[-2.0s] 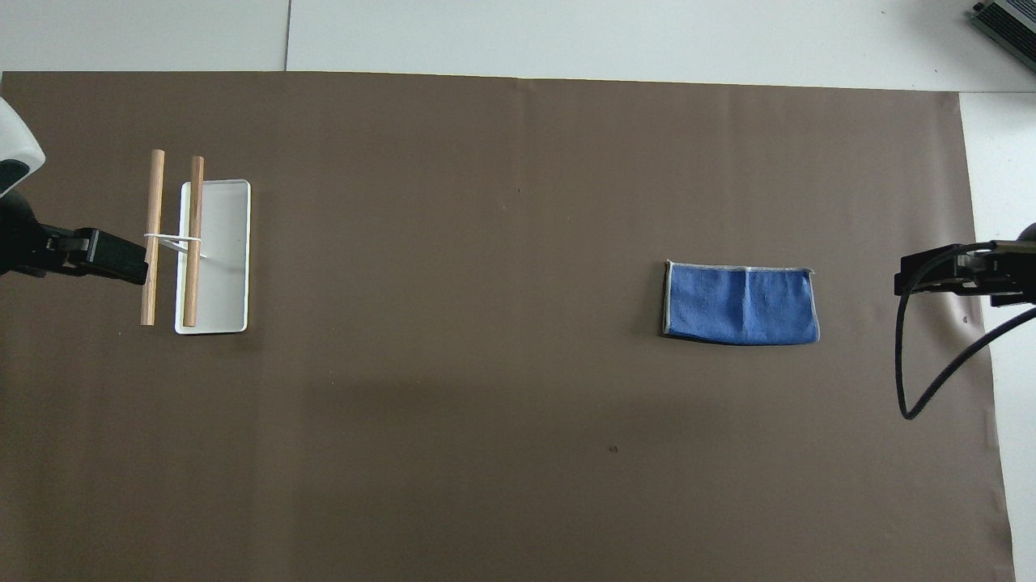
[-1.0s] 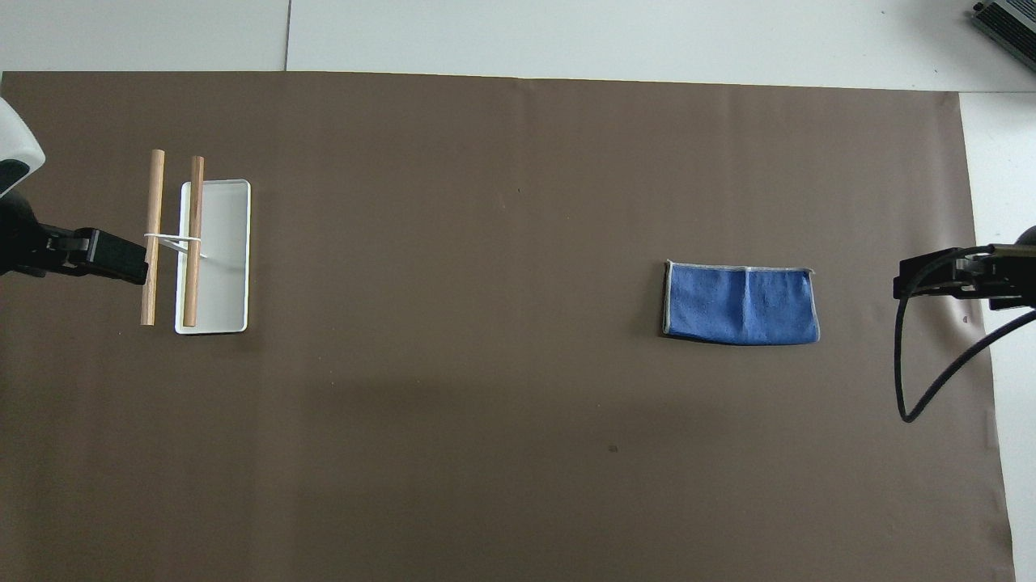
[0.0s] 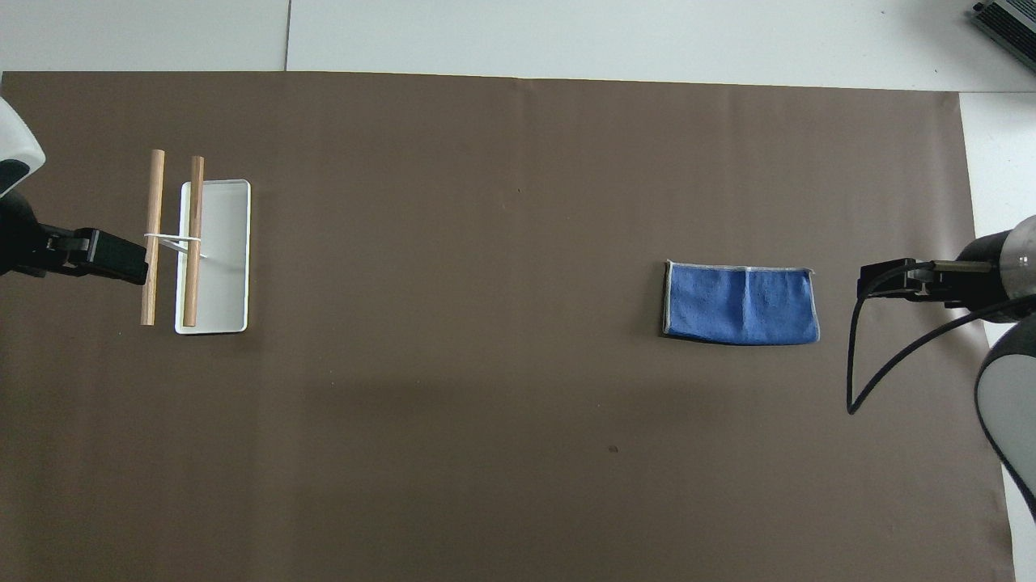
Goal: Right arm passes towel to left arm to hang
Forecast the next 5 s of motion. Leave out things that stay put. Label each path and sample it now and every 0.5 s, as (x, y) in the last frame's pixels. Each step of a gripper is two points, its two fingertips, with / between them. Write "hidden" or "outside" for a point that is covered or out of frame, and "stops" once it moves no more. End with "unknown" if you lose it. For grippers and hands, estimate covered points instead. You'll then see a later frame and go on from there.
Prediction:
blue towel: (741, 304) (741, 304) (741, 304) (741, 304) (741, 304) (736, 302) (714, 293) (688, 273) (569, 245) (543, 243) (457, 244)
left gripper: (147, 264)/(147, 272) (147, 264)/(147, 272) (147, 264)/(147, 272) (147, 264)/(147, 272) (147, 264)/(147, 272) (147, 264)/(147, 272) (147, 264)/(147, 272) (147, 264)/(147, 272) (147, 264)/(147, 272) (147, 264)/(147, 272) (199, 253)/(191, 264)
right gripper: (858, 285)/(858, 293) (777, 272)/(777, 280) (725, 272)/(725, 282) (717, 286)/(726, 295) (723, 292)/(729, 300) (727, 292)/(729, 298) (719, 278)/(720, 284) (707, 254)/(708, 260) (587, 225)/(587, 232) (558, 222)/(558, 228) (476, 214)/(476, 220)

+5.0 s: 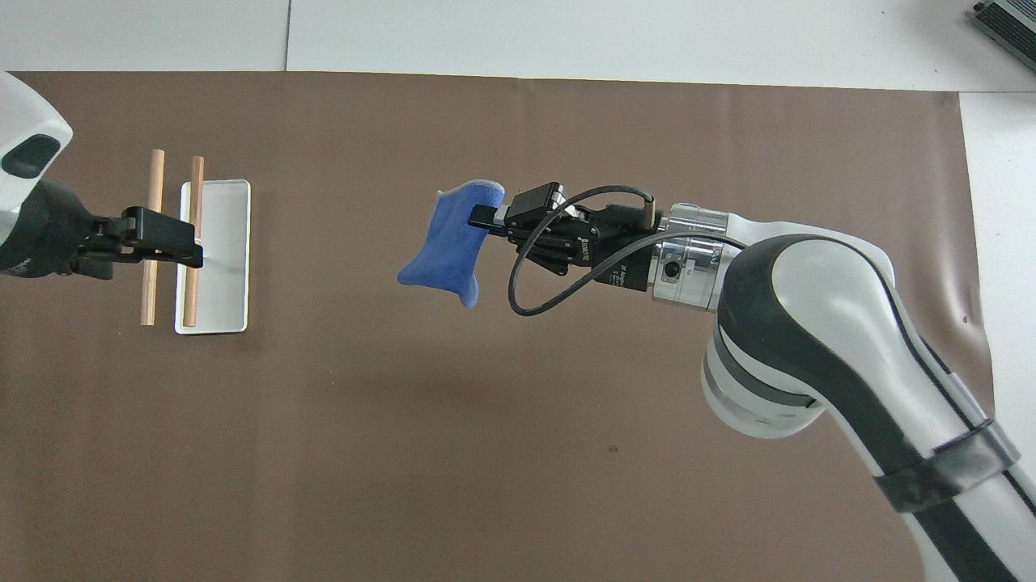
blue towel: (452, 244) (435, 246) (437, 247) (437, 249) (438, 251) (433, 251) (421, 255) (352, 220) (265, 202) (178, 203) (140, 200)
left gripper: (202, 252)/(194, 264) (294, 246)/(228, 299) (355, 260)/(313, 335) (402, 245)/(414, 333) (409, 260)/(407, 265) (396, 248)/(393, 253) (382, 235)/(380, 240) (309, 191)/(307, 196) (214, 180)/(213, 184) (112, 186)/(112, 191) (54, 183)/(54, 188)
right gripper: (471, 213)/(471, 220) (453, 217)/(453, 223) (453, 217)/(453, 223) (453, 218)/(453, 225) (449, 224)/(449, 231) (455, 215)/(455, 222) (453, 205)/(467, 233) (504, 198)/(510, 206) (595, 197)/(596, 204) (716, 202)/(716, 211) (880, 228)/(880, 236)

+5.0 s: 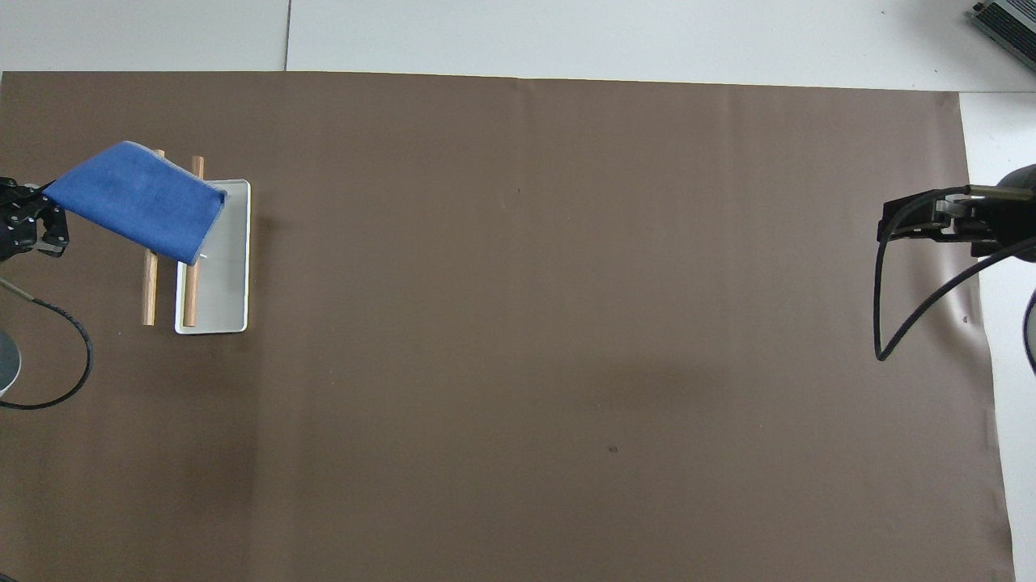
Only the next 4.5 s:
blue towel: (139, 200) (144, 200) (157, 205) (171, 201) (184, 199) stops
left gripper: (53, 183)/(53, 188) (58, 183)/(58, 188) (74, 191)/(75, 196) (51, 175)/(102, 215) (32, 165)/(105, 222) (24, 160)/(89, 221) (157, 123)/(166, 201) (210, 126)/(171, 187) (194, 156)/(174, 177) (157, 220)/(153, 228)
right gripper: (879, 226)/(879, 234) (887, 241)/(887, 249) (923, 246)/(923, 254) (937, 251)/(937, 259) (938, 258)/(938, 266) (928, 261)/(928, 269) stops

